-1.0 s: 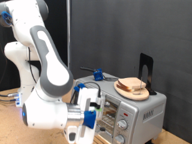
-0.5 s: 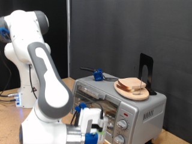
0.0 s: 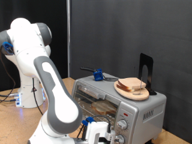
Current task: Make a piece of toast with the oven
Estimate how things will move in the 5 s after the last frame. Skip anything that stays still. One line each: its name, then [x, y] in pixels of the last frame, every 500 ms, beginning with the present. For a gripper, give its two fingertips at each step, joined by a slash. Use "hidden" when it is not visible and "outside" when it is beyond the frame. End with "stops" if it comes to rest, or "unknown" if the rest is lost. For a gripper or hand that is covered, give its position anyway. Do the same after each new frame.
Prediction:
gripper: outside/[117, 141] outside/[117, 136] outside/[121, 134] outside/[122, 134] outside/[123, 135] outside/[123, 142] outside/[123, 142] outside/[120, 142] [117, 143]/[118, 140] outside/[119, 132] outside/[117, 127]

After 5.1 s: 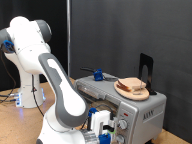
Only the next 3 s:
gripper: outside/[117, 127] outside/[118, 128] [118, 143]/[119, 134] [118, 142]/[118, 139] [119, 142]/[118, 139] [119, 142]/[118, 139] [120, 143]/[119, 140]

